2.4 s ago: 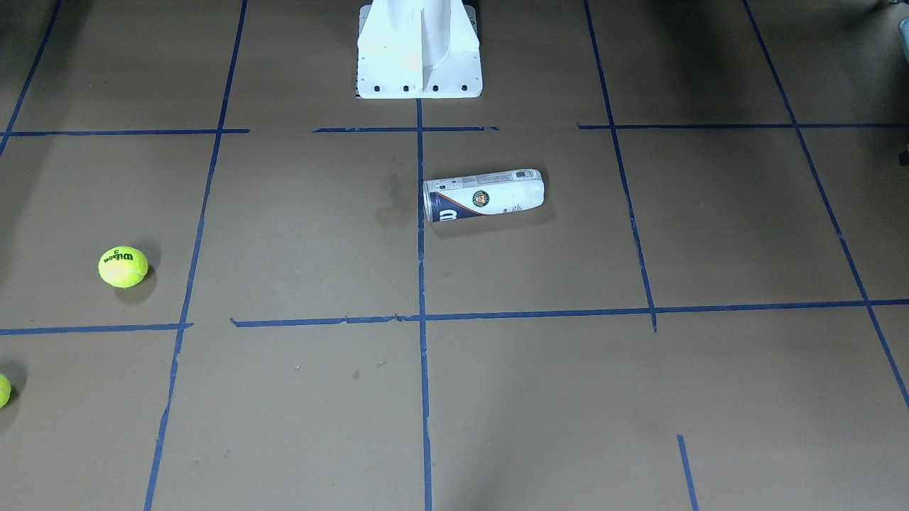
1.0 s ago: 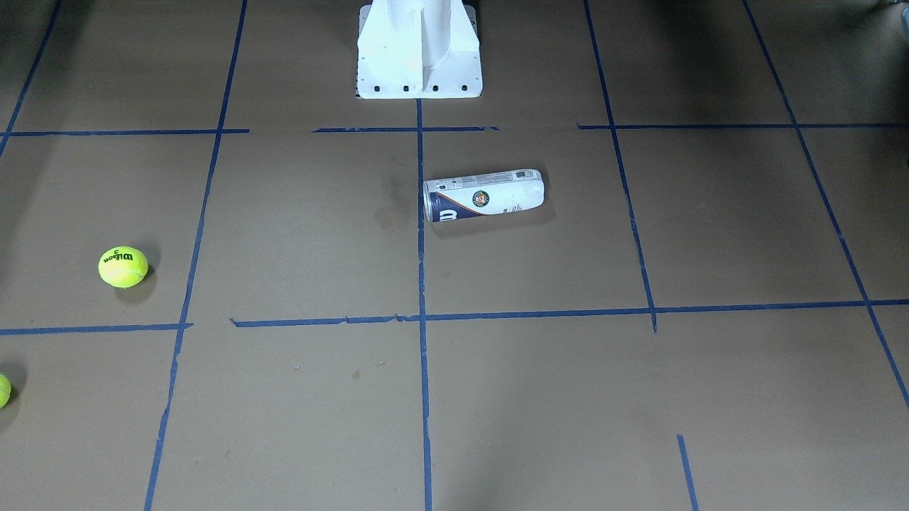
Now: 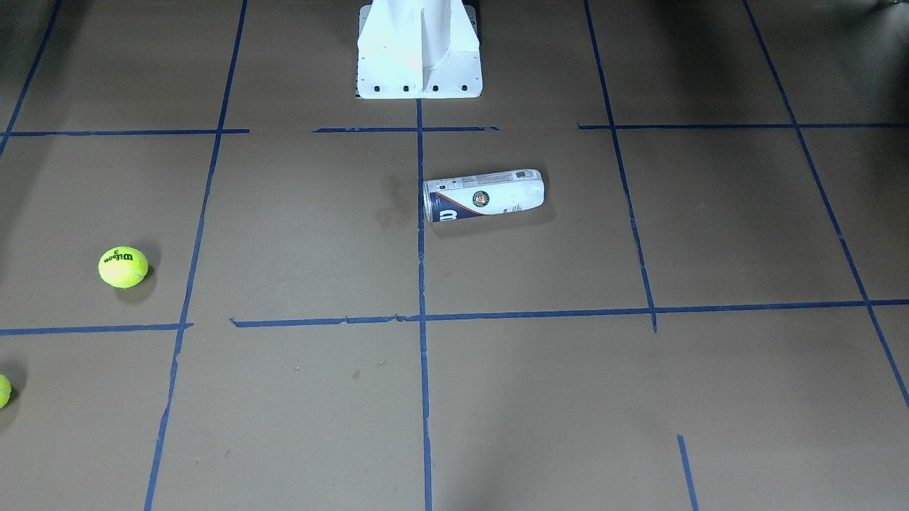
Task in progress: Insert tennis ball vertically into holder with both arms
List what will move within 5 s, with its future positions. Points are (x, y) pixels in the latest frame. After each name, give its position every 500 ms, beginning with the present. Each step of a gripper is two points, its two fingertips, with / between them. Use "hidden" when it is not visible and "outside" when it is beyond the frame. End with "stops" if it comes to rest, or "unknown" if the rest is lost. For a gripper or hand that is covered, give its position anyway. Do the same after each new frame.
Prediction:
robot's left gripper: outside (791, 235)/(736, 187) (630, 212)/(595, 158) (525, 195)/(497, 149) (477, 179)/(456, 140) (452, 201)/(437, 165) (446, 206)/(434, 172) (449, 209)/(437, 175) (447, 208)/(437, 176) (444, 213)/(434, 180) (443, 219)/(433, 188)

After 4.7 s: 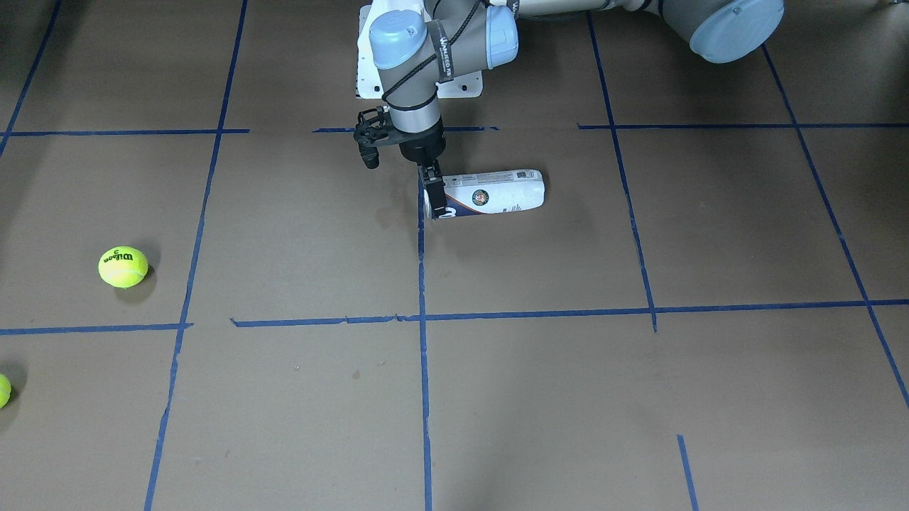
white tennis ball can: (484, 194) (484, 194) (484, 193) (476, 191) (464, 189) (419, 164) (372, 138) (377, 149) (397, 184) (414, 213) (418, 221)
robot's left gripper: (441, 217)/(432, 185) (444, 221)/(435, 189) (446, 222)/(436, 190) (440, 221)/(433, 194) (424, 215)/(416, 188) (382, 179)/(371, 151) (342, 145)/(318, 110) (367, 133)/(335, 92) (402, 196)/(371, 156) (421, 224)/(390, 186) (428, 237)/(398, 200)

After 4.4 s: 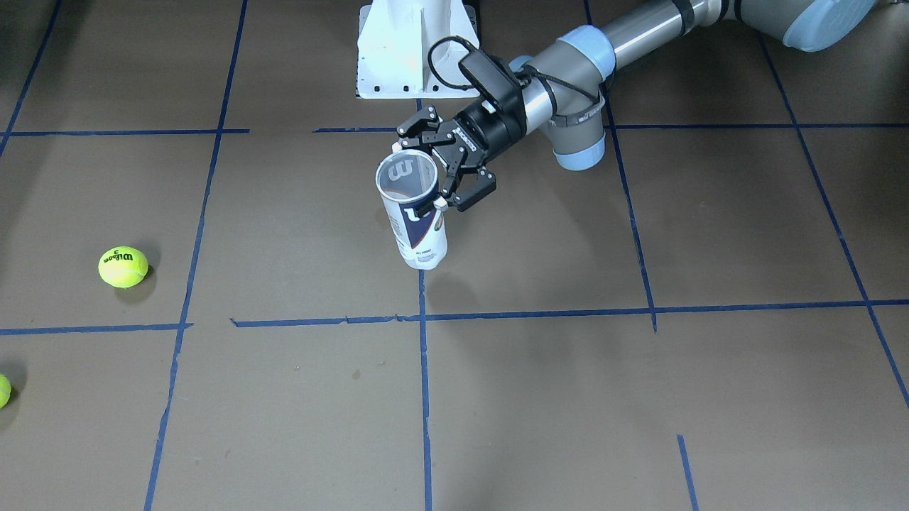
white tennis ball can: (413, 212) (418, 219) (422, 227) (423, 230) (422, 229) (422, 229) (422, 229) (421, 227) stops
yellow tennis ball: (124, 267) (124, 267) (124, 267) (124, 267) (124, 267) (124, 267) (124, 267) (144, 256) (179, 236) (214, 217) (246, 187)
robot's left gripper: (417, 219)/(386, 180) (427, 236)/(397, 199) (428, 236)/(398, 200) (426, 235)/(394, 197) stops
robot's right gripper: outside outside outside (64, 255)/(1, 276) (123, 266)/(63, 284) (142, 265)/(84, 284) (155, 266)/(100, 284) (150, 267)/(110, 281) (170, 255)/(131, 270) (238, 221)/(195, 233) (277, 188)/(233, 200)

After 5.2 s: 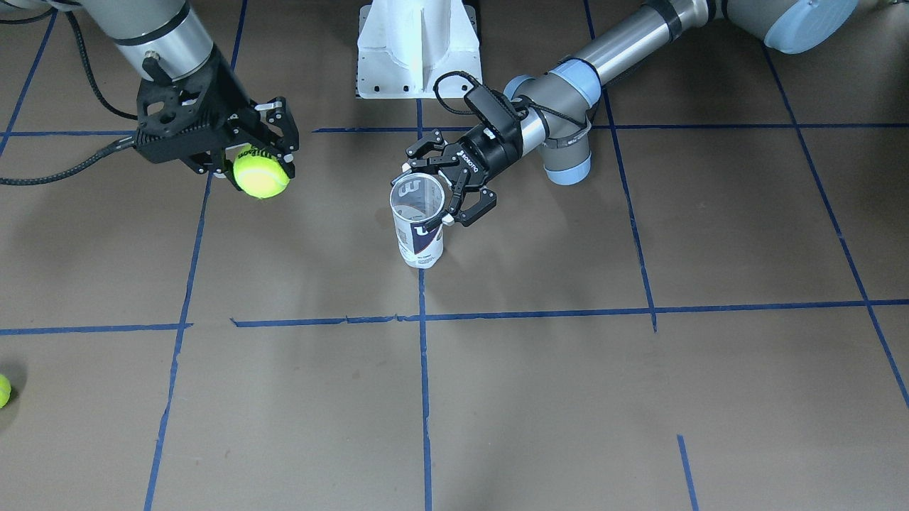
yellow tennis ball: (261, 172) (308, 166) (355, 161) (392, 161) (406, 171) (419, 181) hidden hidden hidden hidden hidden
robot's right gripper: (291, 175)/(246, 187) (333, 150)/(287, 161) (393, 151)/(346, 160) (440, 175)/(392, 181) (448, 185)/(402, 189) (446, 185)/(401, 189) (449, 182)/(395, 187) (455, 171)/(391, 177) (392, 195)/(324, 205) (233, 251)/(155, 270) (76, 286)/outside

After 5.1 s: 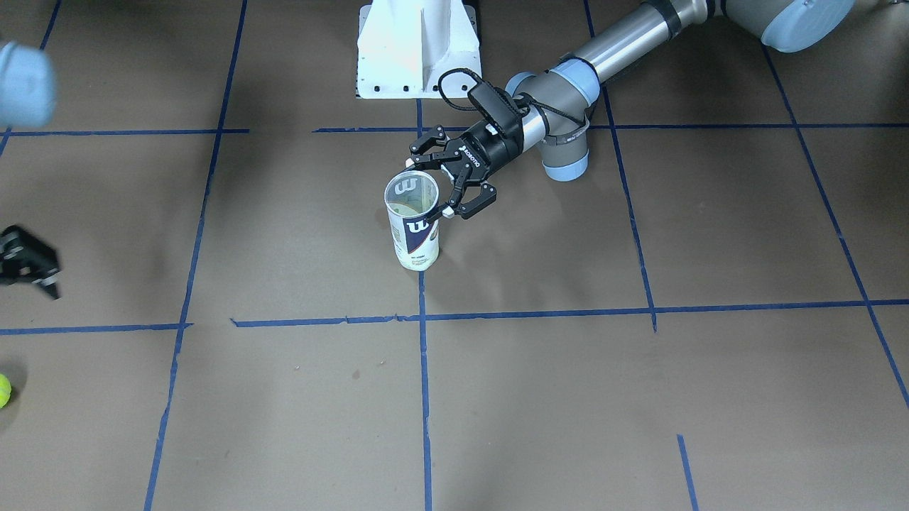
yellow tennis ball: (0, 390) (0, 390) (0, 390) (0, 390) (0, 390) (1, 391) (4, 394) (75, 355) (194, 286) (293, 219) (352, 184)
robot's right gripper: (55, 296)/outside outside outside (5, 362)/outside (7, 367)/outside (14, 369)/outside (11, 378)/outside (61, 369)/(16, 390) (204, 304)/(161, 319) (347, 186)/(304, 195) (412, 160)/(369, 168)

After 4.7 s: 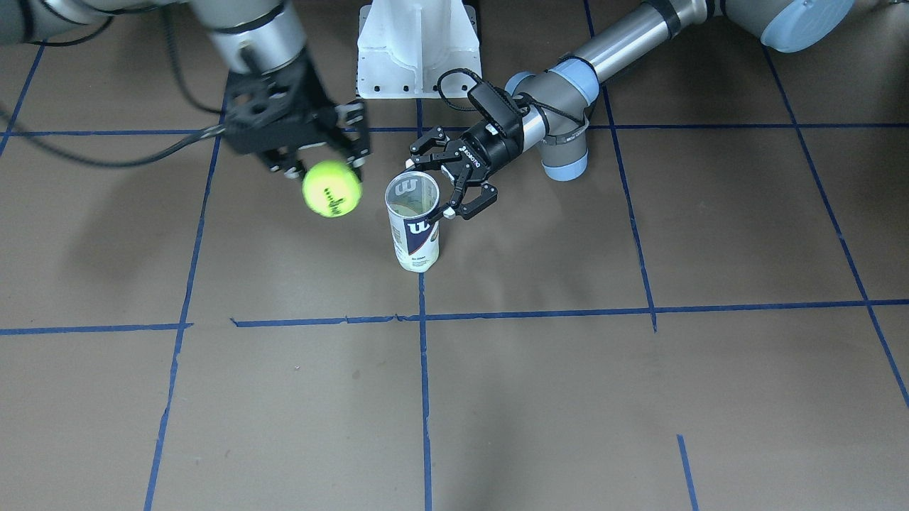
yellow tennis ball: (332, 189) (369, 180) (407, 171) (411, 195) (414, 220) stops
robot's left gripper: (425, 223)/(397, 188) (425, 223)/(397, 188) (425, 222)/(396, 188) (425, 223)/(396, 188) (425, 223)/(397, 188) (427, 224)/(397, 187) (435, 225)/(399, 183) (433, 210)/(394, 165) (438, 207)/(398, 162) (440, 221)/(398, 177) (471, 245)/(423, 203)
robot's right gripper: (388, 165)/(344, 172) (420, 160)/(378, 167) (432, 162)/(389, 169) (439, 162)/(386, 170) (444, 157)/(380, 167) (444, 151)/(380, 163) (431, 154)/(365, 166) (376, 165)/(304, 180) (231, 207)/(150, 229) (57, 226)/outside outside

